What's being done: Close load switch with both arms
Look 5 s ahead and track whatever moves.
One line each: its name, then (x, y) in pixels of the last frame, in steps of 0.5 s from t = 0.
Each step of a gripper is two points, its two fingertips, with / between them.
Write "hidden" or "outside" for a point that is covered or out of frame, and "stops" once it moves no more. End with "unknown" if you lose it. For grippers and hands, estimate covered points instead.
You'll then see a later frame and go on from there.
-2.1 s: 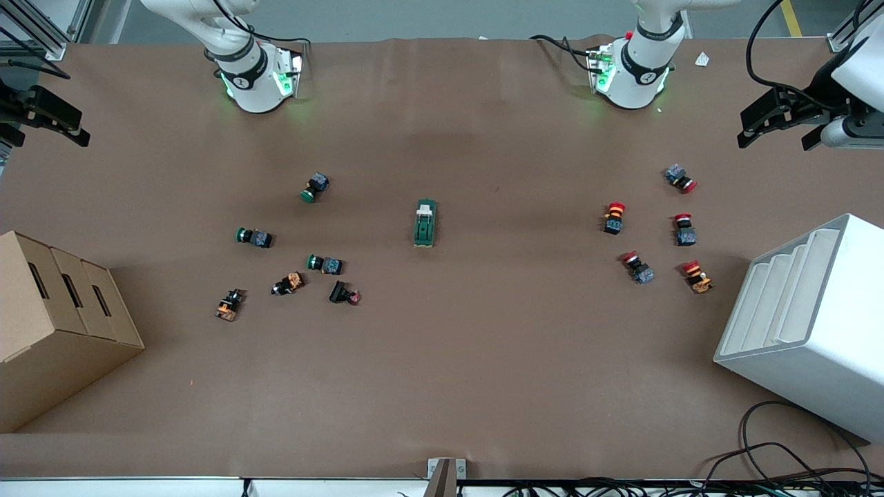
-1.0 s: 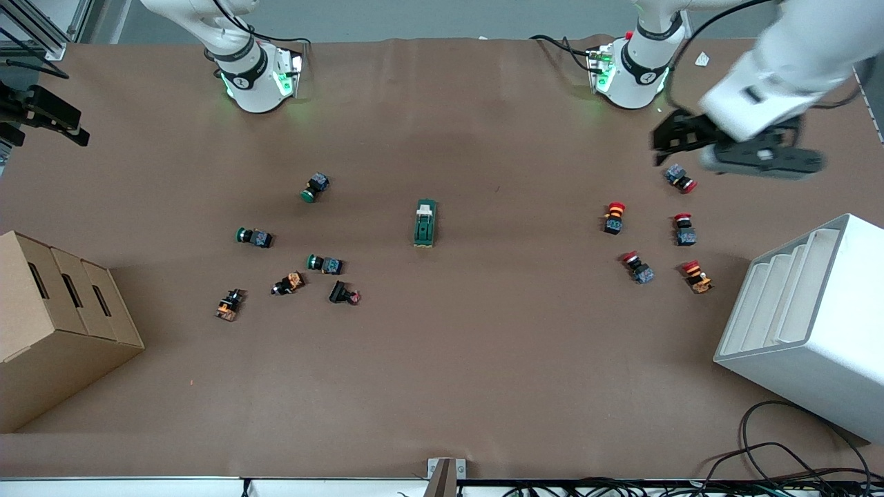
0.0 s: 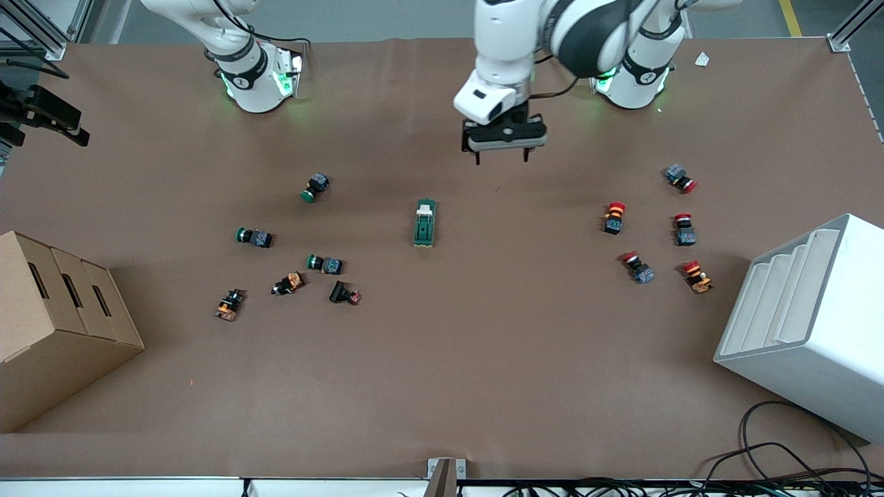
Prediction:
robot's left gripper: (478, 162)/(522, 159) (446, 172)/(484, 166) (424, 176)/(458, 172) (420, 187)/(454, 187) (415, 187)/(449, 189) (411, 191)/(444, 193) (411, 199)/(444, 201) stops
robot's right gripper: (25, 140)/(85, 141) (22, 140)/(83, 141) (23, 157)/(83, 158) (64, 192)/(117, 195) (137, 204)/(181, 213) (206, 226)/(243, 240) (264, 232)/(296, 248) (323, 225)/(350, 241) (374, 218)/(396, 236) (404, 203)/(425, 219) (410, 204)/(431, 220)

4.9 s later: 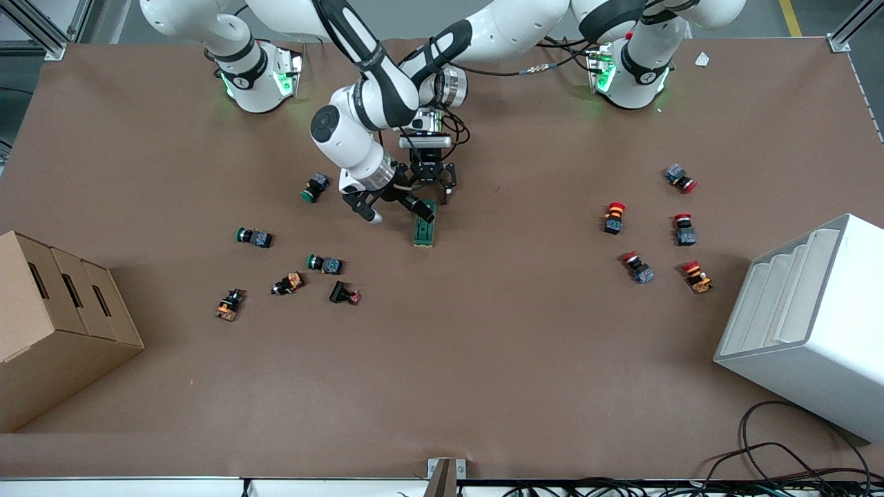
robot's right gripper: (409, 204)/(430, 220) (419, 208)/(440, 223) (423, 208)/(444, 224) (425, 209)/(445, 225) (426, 222)/(445, 240) (426, 227)/(444, 246) (425, 235)/(444, 254) (423, 243)/(442, 262) (400, 261)/(421, 281) (324, 271)/(354, 291) (210, 270)/(248, 281)

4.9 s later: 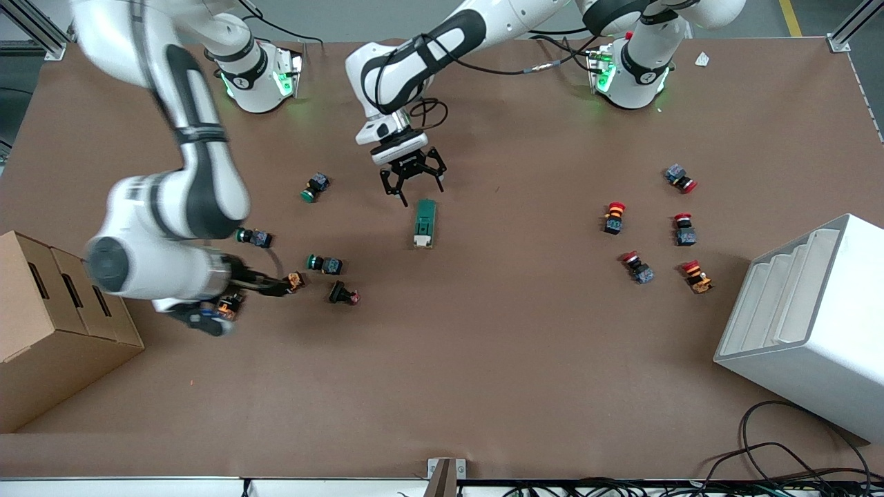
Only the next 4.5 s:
robot's left gripper: (408, 206)/(441, 192) (422, 223)/(456, 204) (462, 245)/(500, 222) (523, 266)/(568, 246) (611, 264)/(665, 250) (710, 226)/(772, 219) (753, 181)/(817, 177) (774, 149)/(837, 148) (788, 140)/(852, 140) (762, 147)/(824, 149)
robot's right gripper: (244, 272)/(280, 285) (128, 254)/(172, 261) (81, 237)/(130, 243) (75, 227)/(127, 232) (72, 226)/(124, 230) (57, 225)/(111, 230) (55, 220)/(109, 225) (53, 200)/(108, 205) (59, 171)/(112, 176) (44, 153)/(100, 157)

